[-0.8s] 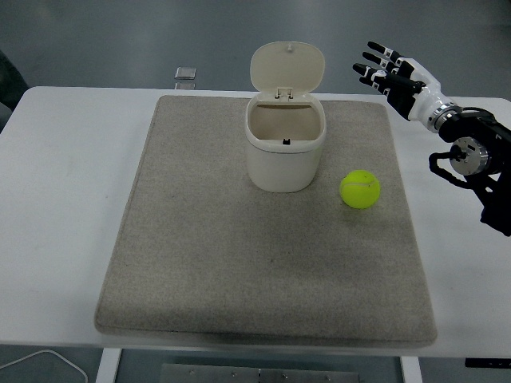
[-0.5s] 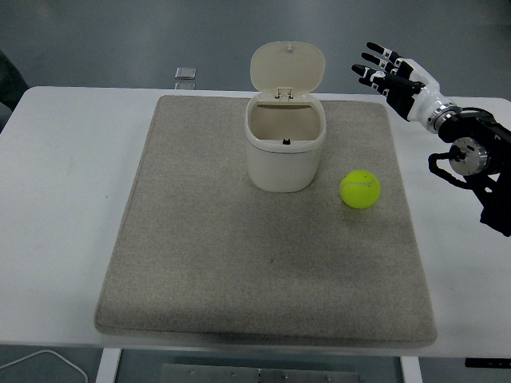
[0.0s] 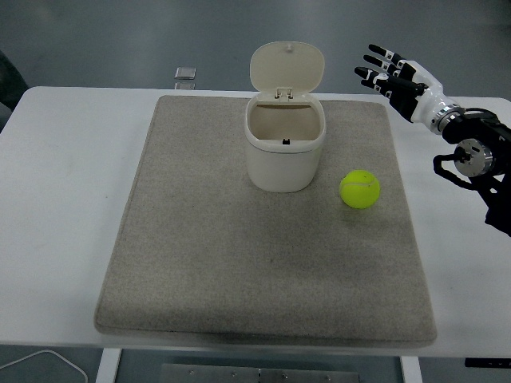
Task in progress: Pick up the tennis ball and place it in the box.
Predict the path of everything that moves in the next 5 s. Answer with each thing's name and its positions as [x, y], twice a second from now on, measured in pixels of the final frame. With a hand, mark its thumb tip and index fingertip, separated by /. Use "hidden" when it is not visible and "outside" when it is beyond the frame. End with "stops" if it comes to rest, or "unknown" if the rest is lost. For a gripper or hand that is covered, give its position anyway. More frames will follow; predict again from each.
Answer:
black and white robot hand: [356, 70]/[370, 47] [352, 74]/[365, 48] [345, 82]/[356, 51] [343, 100]/[348, 62] [353, 119]/[349, 75] [362, 167]/[344, 119] [371, 196]/[345, 148] [366, 205]/[339, 158] [362, 209]/[335, 164] [362, 208]/[337, 169] [360, 204]/[338, 170]

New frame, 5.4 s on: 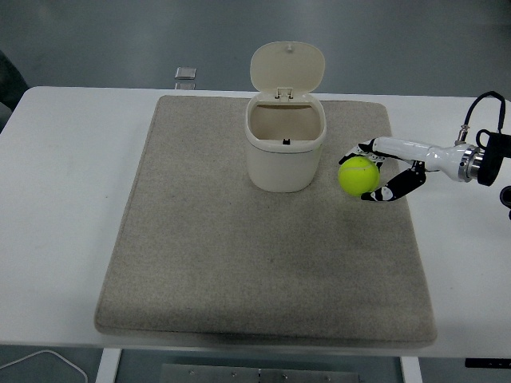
yellow-green tennis ball: [359, 176] [366, 127] [321, 108] [300, 110] [293, 120] [288, 133] [287, 143] stops
black and white robot hand: [363, 197]/[339, 162] [370, 151]/[345, 113] [325, 133]/[298, 93] [304, 133]/[278, 95] [302, 135]/[274, 90] [302, 137]/[272, 83] [314, 138]/[281, 82] [351, 132]/[323, 75] [362, 108]/[353, 61] [364, 81]/[374, 48] [375, 71]/[387, 49]

